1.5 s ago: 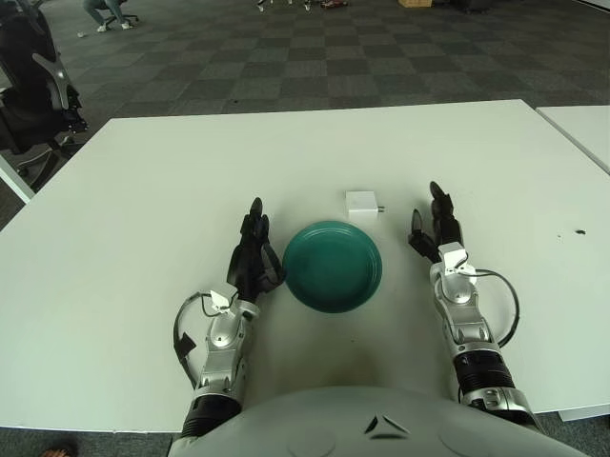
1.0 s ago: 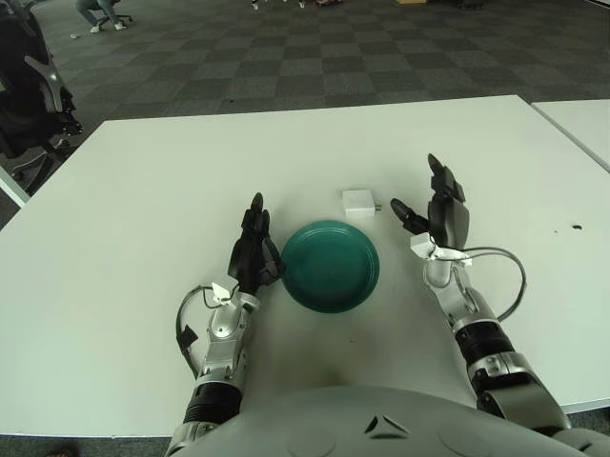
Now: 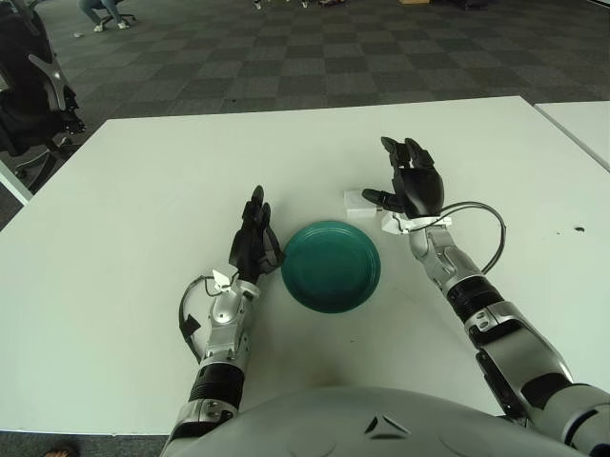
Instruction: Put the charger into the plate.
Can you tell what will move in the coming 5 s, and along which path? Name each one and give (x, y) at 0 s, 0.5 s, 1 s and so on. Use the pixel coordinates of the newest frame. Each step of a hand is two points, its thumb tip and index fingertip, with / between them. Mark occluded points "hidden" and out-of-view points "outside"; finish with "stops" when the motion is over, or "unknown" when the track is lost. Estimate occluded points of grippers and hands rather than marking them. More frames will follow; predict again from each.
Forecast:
right robot hand: (363, 192)/(382, 138) (359, 199)/(370, 144) (356, 206)/(359, 149) (357, 211)/(351, 154) (364, 214)/(350, 159) (370, 208)/(357, 157) (371, 203)/(361, 155) (366, 204)/(355, 155) (357, 202)/(345, 152) (356, 201)/(343, 151) (357, 205)/(345, 156)

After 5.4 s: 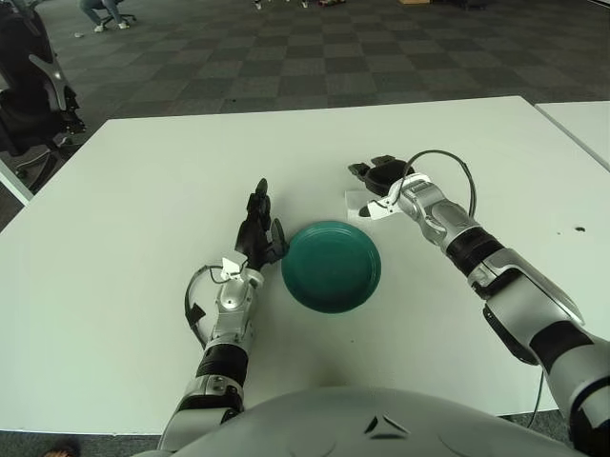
white charger: (360, 204) (360, 204) (360, 201) (359, 198) (360, 197) (362, 198) (364, 198) (374, 193) (399, 188) (394, 161) (371, 145)
right robot hand: (359, 213)/(350, 168) (357, 218)/(351, 172) (352, 217)/(353, 172) (347, 214)/(355, 176) (349, 213)/(358, 178) (356, 214)/(362, 180) (359, 214)/(365, 180) (368, 209)/(379, 177) (391, 205)/(408, 173) (386, 180)/(401, 144) (365, 166)/(375, 124)

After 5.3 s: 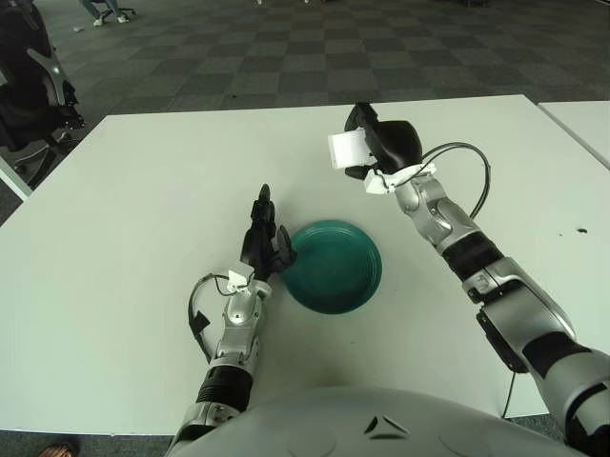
white charger: (349, 149) (330, 213) (330, 247) (336, 278) (339, 283) (334, 273) (325, 265) (319, 266) stops
left robot hand: (282, 227)/(265, 186) (277, 228)/(260, 186) (276, 228)/(258, 186) (275, 229)/(257, 188) (276, 230)/(261, 188) (277, 231)/(262, 188) (277, 234)/(260, 191) (274, 238)/(256, 196) (272, 240)/(255, 199) (274, 241)/(258, 198) (268, 244)/(253, 200)
right robot hand: (346, 171)/(352, 127) (338, 234)/(319, 191) (344, 265)/(313, 220) (355, 292)/(312, 248) (360, 294)/(316, 258) (351, 287)/(313, 249) (340, 279)/(305, 238) (333, 278)/(294, 232) (335, 276)/(290, 223) (342, 259)/(305, 196) (371, 227)/(355, 171)

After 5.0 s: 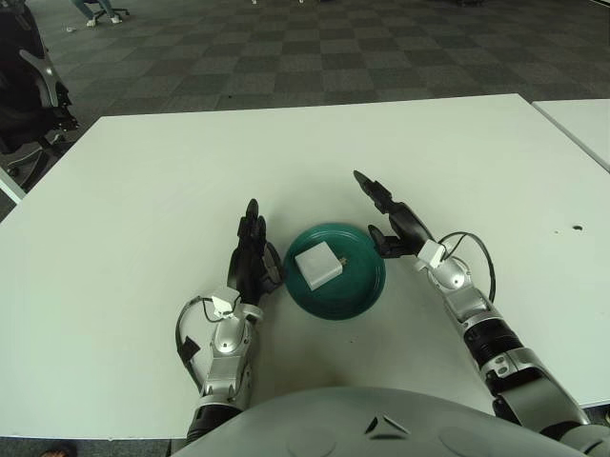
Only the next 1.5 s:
right robot hand: (371, 227)/(355, 171) (391, 210)/(385, 159) (397, 204)/(397, 153) (396, 206)/(394, 158)

